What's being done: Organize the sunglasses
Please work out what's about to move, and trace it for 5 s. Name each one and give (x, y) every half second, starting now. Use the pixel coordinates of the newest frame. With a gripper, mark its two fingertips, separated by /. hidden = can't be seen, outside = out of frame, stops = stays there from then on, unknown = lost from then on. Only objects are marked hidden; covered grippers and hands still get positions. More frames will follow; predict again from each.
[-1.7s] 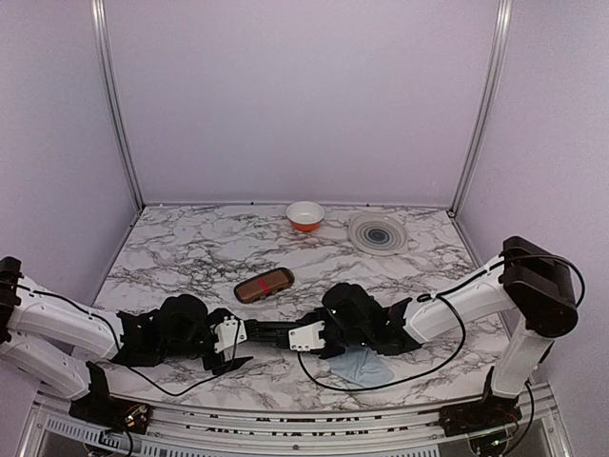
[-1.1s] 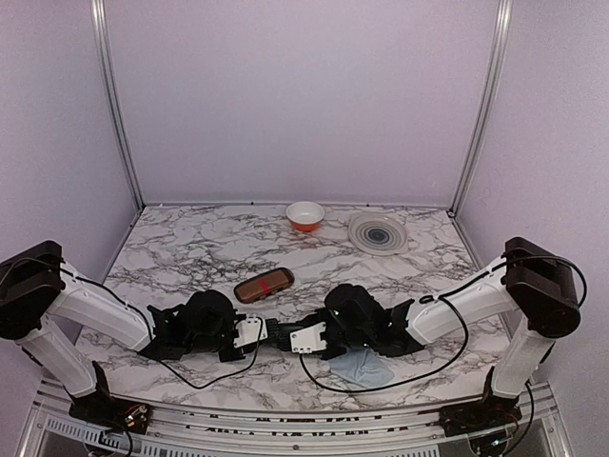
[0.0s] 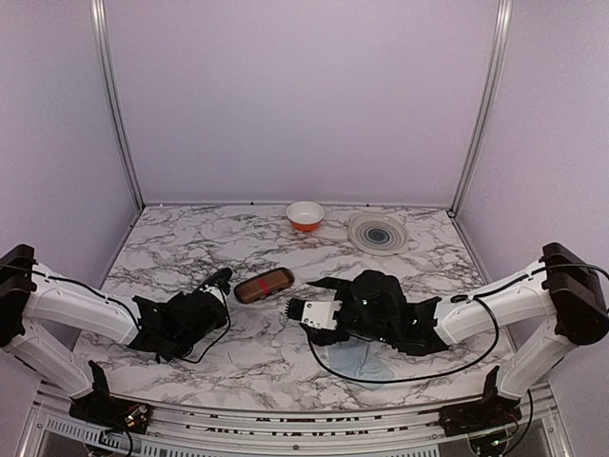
black glasses case: (205, 291) (171, 290) (153, 295) (170, 300) (189, 305) (197, 310) (204, 314) stops
robot's left gripper: (190, 299)/(197, 307) (172, 286)/(196, 307) (168, 234)/(209, 254) (144, 219)/(186, 235) (192, 255)/(228, 271) (244, 258)/(270, 278) (250, 270)/(271, 294) (252, 275)/(267, 293) (251, 275)/(266, 287) (230, 265)/(255, 278) (194, 292)/(221, 303)
robot's right gripper: (301, 323)/(309, 285) (299, 328)/(310, 290) (304, 305)/(327, 263) (335, 271)/(370, 247) (369, 282)/(404, 270) (376, 281)/(411, 270) (376, 287)/(410, 275) (374, 290)/(407, 278) (371, 294)/(404, 282) (350, 282)/(382, 270) (343, 290)/(375, 277)

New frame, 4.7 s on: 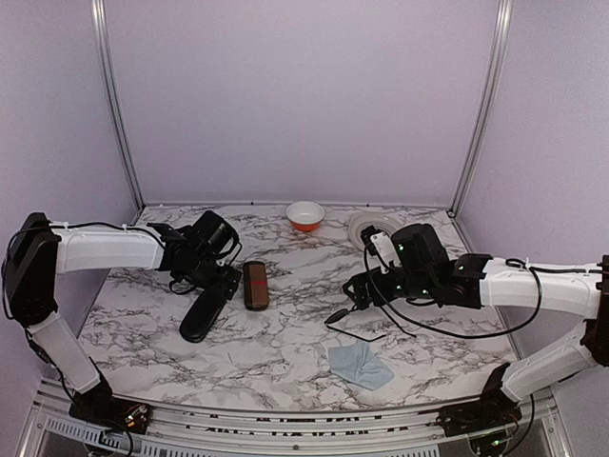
brown plaid glasses case: (255, 286) (255, 286) (255, 286) (255, 286) (255, 286) (249, 285) (261, 262) (280, 233) (272, 219) (262, 207) (258, 204)
robot's left gripper: (209, 277)/(236, 288) (184, 290)/(212, 298) (177, 283)/(206, 289) (186, 263)/(214, 268) (176, 268)/(205, 273) (177, 269)/(206, 274) (179, 270)/(208, 275) (200, 242)/(222, 246) (233, 234)/(239, 246) (247, 199)/(240, 212) (256, 194)/(243, 204)
robot's right gripper: (344, 288)/(376, 275) (337, 294)/(369, 280) (338, 294)/(371, 279) (284, 288)/(316, 271) (249, 306)/(279, 288) (244, 304)/(268, 290) (261, 304)/(280, 291) (287, 258)/(306, 246) (287, 252)/(298, 241) (284, 239)/(288, 227) (280, 242)/(282, 230)

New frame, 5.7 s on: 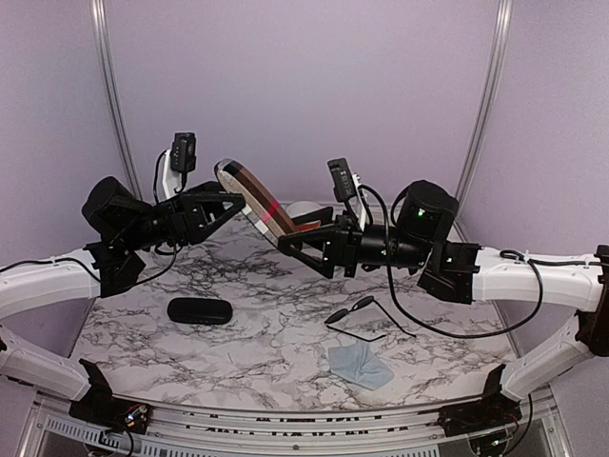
brown plaid glasses case: (257, 205) (265, 228) (265, 245) (261, 264) (260, 274) (258, 278) stops
robot's left gripper: (255, 193)/(245, 201) (262, 215)/(256, 222) (261, 240)/(270, 244) (253, 255)/(267, 262) (253, 262)/(265, 271) (253, 267)/(264, 275) stops
robot's right gripper: (280, 241)/(283, 226) (281, 255)/(295, 233) (289, 267)/(310, 242) (285, 275)/(308, 250) (266, 281)/(290, 258) (265, 282)/(289, 260) (265, 282)/(289, 261) (266, 282)/(290, 262) (267, 281)/(292, 261) (272, 280)/(297, 260) (274, 280)/(300, 260)

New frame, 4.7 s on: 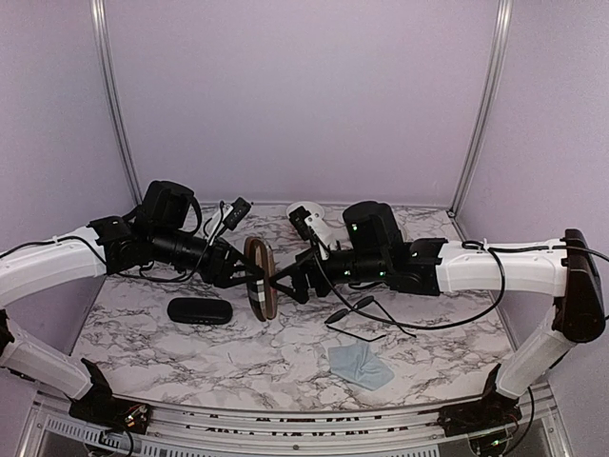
brown plaid glasses case: (261, 279) (262, 280) (268, 283) (272, 288) (273, 289) (273, 289) (279, 286) (285, 283) (277, 289) (269, 298) (267, 305)
robot's left gripper: (253, 267)/(263, 276) (252, 269)/(262, 278) (256, 275)/(264, 284) (260, 279)/(265, 289) (259, 279)/(265, 289) (260, 278)/(265, 288) (258, 272)/(268, 289) (243, 258)/(269, 271) (241, 273)/(268, 279) (251, 289)/(268, 295) (254, 294)/(267, 299)
robot's right gripper: (273, 280)/(298, 260) (276, 280)/(303, 261) (286, 276)/(315, 259) (284, 284)/(303, 265) (284, 275)/(291, 266) (285, 276)/(286, 275) (286, 277)/(287, 276) (297, 271)/(299, 271) (294, 290)/(295, 290) (287, 294)/(288, 295) (286, 300)/(287, 301)

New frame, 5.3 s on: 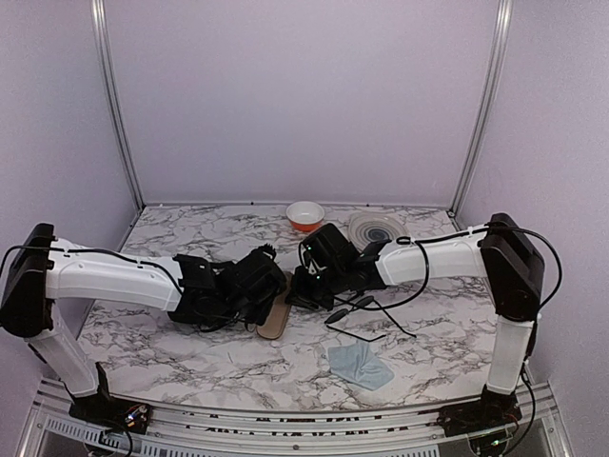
brown plaid glasses case: (267, 305) (265, 311) (256, 314) (247, 318) stops
robot's left gripper: (254, 295)/(261, 299) (254, 295)/(260, 298) (233, 300)/(239, 303) (229, 299)/(236, 303) (230, 289)/(244, 296) (226, 252)/(253, 271) (181, 195)/(221, 215) (162, 204)/(202, 217) (164, 200)/(203, 214) stops
robot's right gripper: (287, 301)/(288, 302) (275, 303)/(288, 309) (283, 297)/(297, 301) (287, 302)/(301, 305) (291, 295)/(304, 297) (305, 269)/(324, 268) (342, 271)/(365, 261) (360, 278)/(379, 264) (336, 323)/(346, 304) (325, 359)/(331, 344) (333, 356)/(338, 345)

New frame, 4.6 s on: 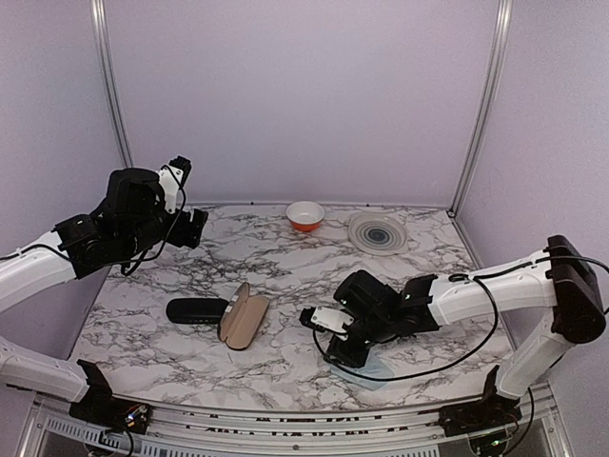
light blue cleaning cloth: (360, 366) (360, 366) (357, 364) (350, 358) (343, 352) (339, 350) (349, 354) (354, 360) (361, 368) (367, 374) (367, 374)
robot's left gripper: (167, 201)/(206, 216) (168, 202)/(207, 216) (169, 202)/(208, 217) (170, 202)/(208, 217) (178, 205)/(215, 223) (234, 230)/(258, 255) (290, 302)/(304, 322) (312, 330)/(323, 345) (326, 338)/(335, 351) (347, 344)/(354, 358) (349, 358)/(354, 369)
robot's right gripper: (326, 360)/(332, 346) (332, 355)/(338, 344) (329, 356)/(333, 346) (328, 351)/(329, 349) (328, 337)/(328, 337) (341, 325)/(341, 325) (360, 332)/(360, 332) (369, 346)/(369, 346) (377, 373)/(377, 373) (384, 384)/(384, 384) (385, 384)/(385, 384)

